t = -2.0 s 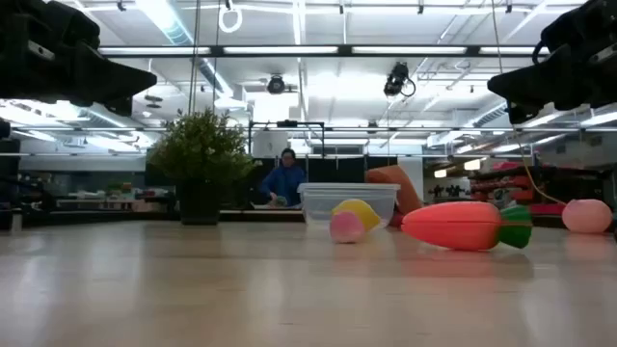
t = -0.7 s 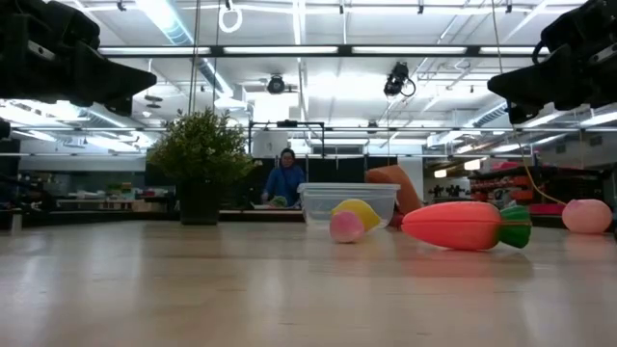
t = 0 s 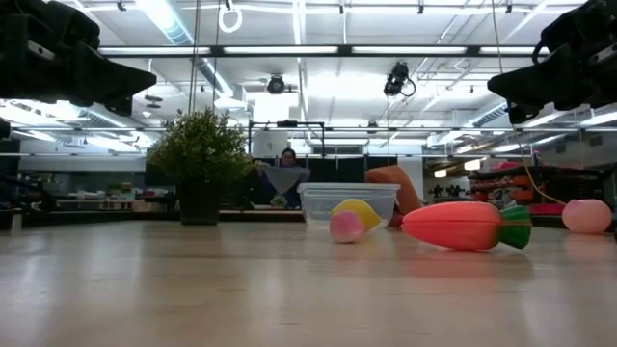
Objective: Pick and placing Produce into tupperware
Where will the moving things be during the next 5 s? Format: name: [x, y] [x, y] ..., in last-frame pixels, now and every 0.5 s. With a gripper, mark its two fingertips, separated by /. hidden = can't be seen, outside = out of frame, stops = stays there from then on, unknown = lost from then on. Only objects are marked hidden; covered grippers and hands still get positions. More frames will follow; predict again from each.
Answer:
robot's left gripper: [157, 83]/[155, 82] [157, 83]/[155, 81] [157, 83]/[154, 81] [157, 83]/[155, 82] [157, 83]/[155, 81] [157, 78]/[155, 76] [157, 68]/[156, 67] [158, 62]/[157, 60] [166, 75]/[165, 72] [158, 20]/[157, 14] [221, 22]/[223, 15]
robot's right gripper: [490, 87]/[490, 87] [490, 87]/[490, 87] [490, 87]/[490, 87] [490, 87]/[490, 87] [490, 87]/[490, 87] [489, 86]/[489, 86] [489, 82]/[489, 82] [488, 81]/[488, 81] [475, 92]/[475, 93] [475, 65]/[475, 69] [487, 4]/[486, 13]

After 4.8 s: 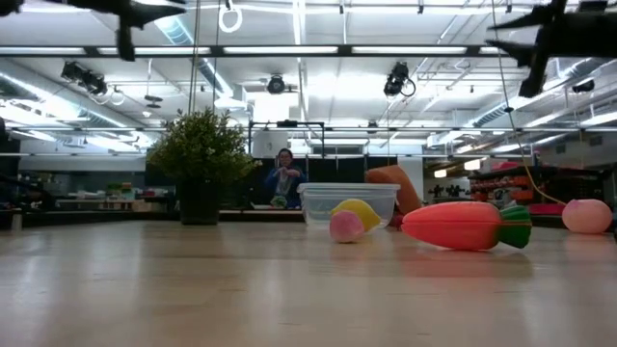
pale pink peach: [587, 216] [587, 216] [587, 216] [587, 216] [587, 216] [587, 216] [587, 216] [587, 216] [593, 215] [601, 217] [601, 217]
robot's left gripper: [191, 12]/[191, 4] [255, 15]/[256, 10] [284, 27]/[286, 23] [281, 35]/[282, 31] [281, 35]/[282, 31] [281, 35]/[282, 31] [281, 36]/[282, 31] [278, 41]/[280, 37] stops
robot's right gripper: [486, 30]/[484, 37] outside/[483, 7] [490, 54]/[494, 57] [542, 115]/[547, 116] [582, 150]/[590, 151] [571, 160]/[595, 161] [549, 165]/[583, 166] [544, 185]/[578, 183] [544, 207]/[584, 205] [546, 209]/[584, 205] [573, 189]/[583, 191]

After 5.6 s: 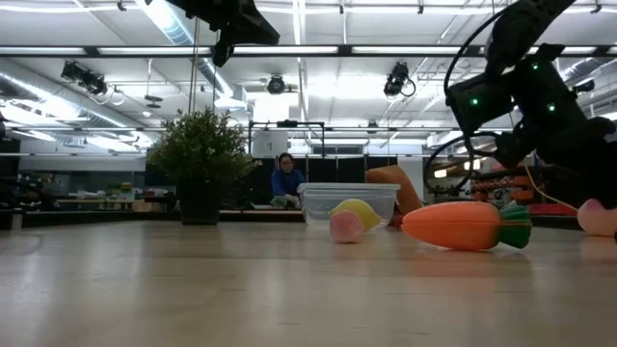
pale pink peach: [602, 217] [602, 217] [602, 217] [601, 217] [591, 204] [523, 145] [460, 132] [402, 138] [367, 147] [348, 158] [344, 166]
robot's right gripper: outside/[607, 206] outside/[607, 214] outside outside [611, 207]/[603, 205] [528, 143]/[530, 149] [463, 132]/[467, 139] [396, 139]/[404, 145] [353, 143]/[362, 148] [338, 158]/[348, 163] [342, 165]/[351, 169]

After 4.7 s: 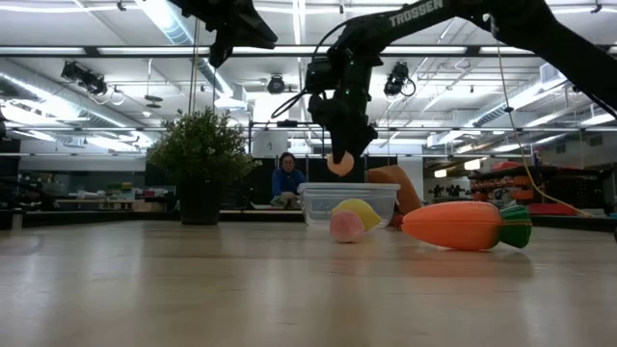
pale pink peach: [340, 163] [345, 171] [346, 190] [348, 200] [348, 200] [348, 202] [350, 207] hidden hidden hidden hidden
robot's right gripper: [339, 164]/[348, 167] [345, 176]/[355, 178] [345, 192]/[355, 193] [348, 203]/[358, 203] [347, 202]/[357, 203] [345, 202]/[356, 203] [350, 208]/[361, 211] [352, 214]/[363, 215] [356, 215]/[368, 213] [356, 179]/[368, 179] [355, 94]/[366, 104]

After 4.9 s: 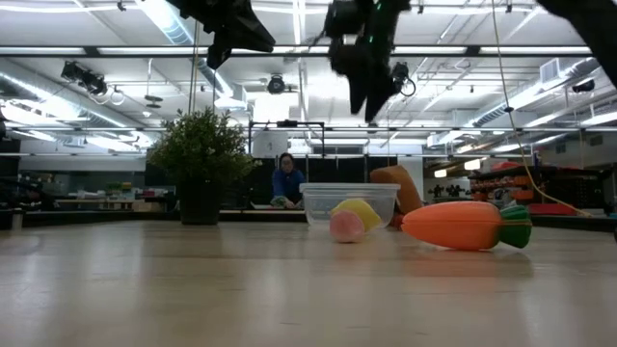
robot's right gripper: [356, 114]/[367, 120] [378, 39]/[384, 58] [438, 13]/[440, 39] [547, 39]/[547, 75] outside outside outside outside outside outside/[613, 247] outside/[608, 248]

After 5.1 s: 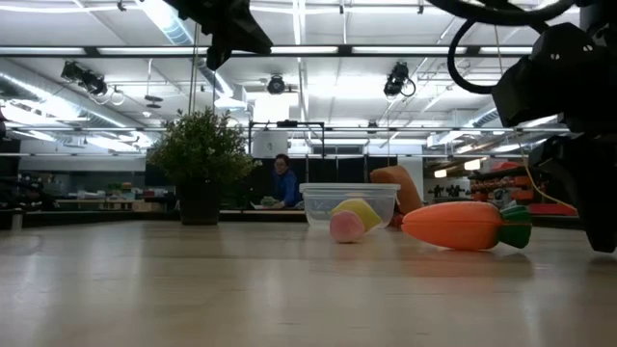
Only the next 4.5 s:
robot's right gripper: outside/[610, 249] outside/[613, 249] outside outside outside outside outside outside outside outside

